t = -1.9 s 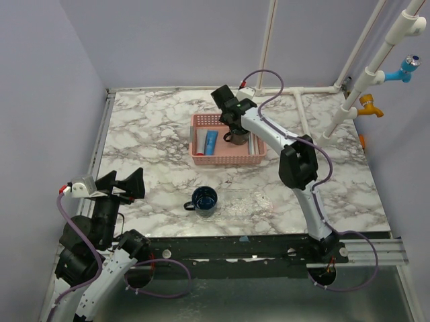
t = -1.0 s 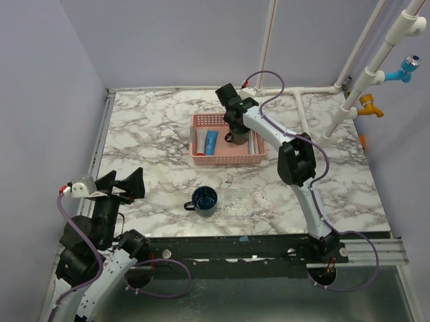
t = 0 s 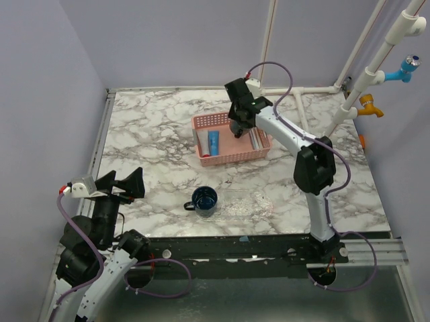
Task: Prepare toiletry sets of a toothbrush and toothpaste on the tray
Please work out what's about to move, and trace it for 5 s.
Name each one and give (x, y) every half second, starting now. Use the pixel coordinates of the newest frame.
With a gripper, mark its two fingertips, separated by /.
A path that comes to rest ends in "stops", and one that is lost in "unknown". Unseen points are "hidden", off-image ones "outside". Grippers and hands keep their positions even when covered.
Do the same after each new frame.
grey-green mug: (240, 127) (250, 122) (265, 145) (273, 170) (268, 190) (264, 199) stops
robot's right gripper: (236, 115)/(236, 115) (245, 109)/(245, 109) (265, 141)/(265, 141) (267, 172)/(267, 172) (264, 191)/(264, 191) (261, 212)/(261, 212) (259, 209)/(259, 209) (258, 209)/(258, 209) (258, 209)/(259, 204) (253, 182)/(256, 175) (241, 150)/(251, 143)

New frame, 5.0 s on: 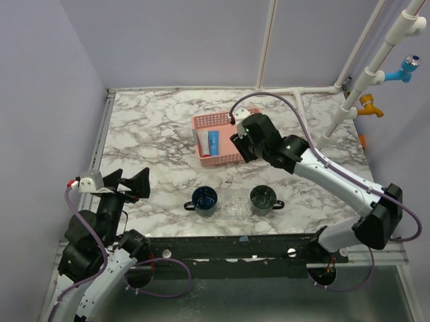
blue toothpaste tube: (214, 143) (214, 143) (214, 143) (214, 143) (214, 143) (215, 138) (217, 128) (207, 141) (199, 140) (187, 144) (184, 146)
robot's left gripper: (121, 169)/(147, 168) (127, 166)/(153, 165) (130, 165)/(156, 165) (132, 164)/(158, 165) (133, 164)/(159, 164) (134, 163)/(161, 164) (144, 163)/(170, 166) (164, 167)/(185, 173) (178, 176)/(195, 182) (184, 176)/(199, 180) (185, 171)/(199, 174)
robot's right gripper: (242, 150)/(251, 143) (218, 141)/(228, 136) (209, 145)/(220, 143) (211, 149)/(222, 147) (211, 152)/(219, 151) (213, 144)/(217, 143) (217, 134)/(221, 133) (209, 153)/(213, 152) (197, 149)/(201, 149) (186, 155)/(190, 154) (182, 158)/(186, 158)

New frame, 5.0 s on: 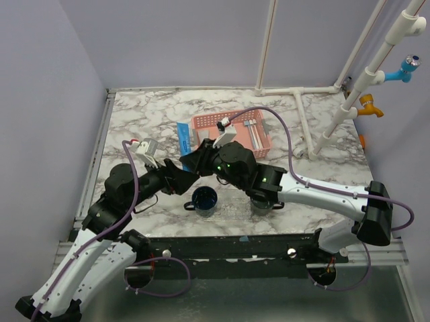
blue toothpaste tube: (184, 146) (183, 146) (182, 146) (182, 146) (185, 147) (188, 151) (189, 156) (189, 160) (191, 159) stops
robot's left gripper: (185, 171)/(199, 174) (187, 170)/(197, 173) (186, 169)/(196, 171) (188, 169)/(193, 171) (185, 169)/(191, 171) (184, 173)/(188, 176) (184, 180)/(188, 183) (186, 182)/(190, 185) (185, 178)/(195, 186) (186, 176)/(197, 184) (189, 177)/(193, 180)
robot's right gripper: (182, 158)/(186, 158) (180, 159)/(183, 159) (178, 159)/(182, 159) (177, 160)/(181, 160) (174, 161)/(182, 160) (175, 161)/(185, 160) (183, 157)/(192, 157) stops

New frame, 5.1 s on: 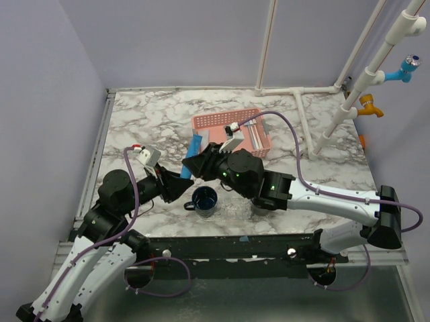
blue toothpaste tube: (191, 157) (194, 162) (203, 179) (206, 200) (204, 212) (201, 220) (202, 221) (214, 207) (227, 190) (229, 185) (230, 185)
robot's left gripper: (189, 177)/(193, 180) (191, 181)/(195, 185) (196, 197)/(198, 202) (197, 217)/(197, 223) (193, 231)/(191, 238) (191, 233)/(189, 241) (192, 229)/(189, 240) (189, 195)/(194, 214) (176, 181)/(189, 198) (169, 179)/(186, 197) (167, 180)/(185, 196)
robot's right gripper: (184, 159)/(189, 159) (183, 160)/(197, 157) (205, 169)/(218, 154) (216, 193)/(222, 170) (217, 220)/(214, 202) (208, 216)/(208, 214) (208, 214)/(208, 214) (220, 202)/(220, 202) (229, 185)/(229, 185) stops

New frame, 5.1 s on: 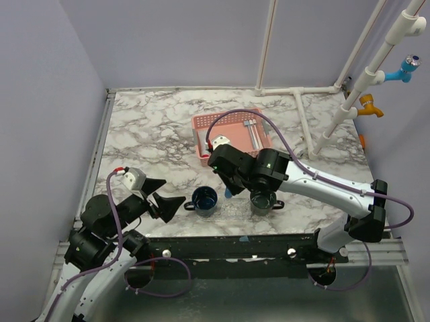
blue toothpaste tube: (230, 185) (230, 188) (230, 190) (229, 192) stops
robot's right gripper: (231, 183)/(231, 183) (233, 186)/(233, 186) (231, 187)/(231, 187) (230, 190)/(230, 190) (228, 191)/(229, 191) (221, 189)/(228, 184) (216, 157)/(226, 153) (212, 142)/(224, 138) (204, 145)/(218, 142) (202, 150)/(215, 148) (208, 151)/(215, 149)

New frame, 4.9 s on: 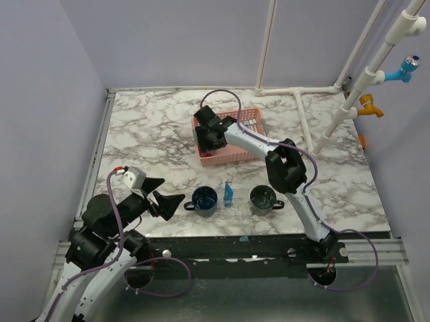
white toothpaste tube with red cap: (206, 143) (211, 142) (214, 127) (218, 124) (207, 133) (189, 140) (178, 143) (173, 142) stops
robot's left gripper: (165, 179)/(184, 194) (165, 179)/(184, 194) (165, 179)/(185, 193) (172, 178)/(190, 189) (178, 174)/(195, 182) (178, 171)/(194, 176) (175, 169)/(190, 171) (175, 168)/(186, 170) (173, 166)/(184, 168) (175, 167)/(180, 168) (174, 167)/(180, 168)
robot's right gripper: (205, 151)/(216, 148) (211, 150)/(216, 149) (215, 133)/(219, 132) (221, 136)/(224, 135) (204, 146)/(207, 146) (188, 153)/(191, 153) (175, 158)/(178, 158) (169, 157)/(172, 157) (167, 158)/(170, 158) (166, 159)/(169, 159) (162, 160)/(171, 160)

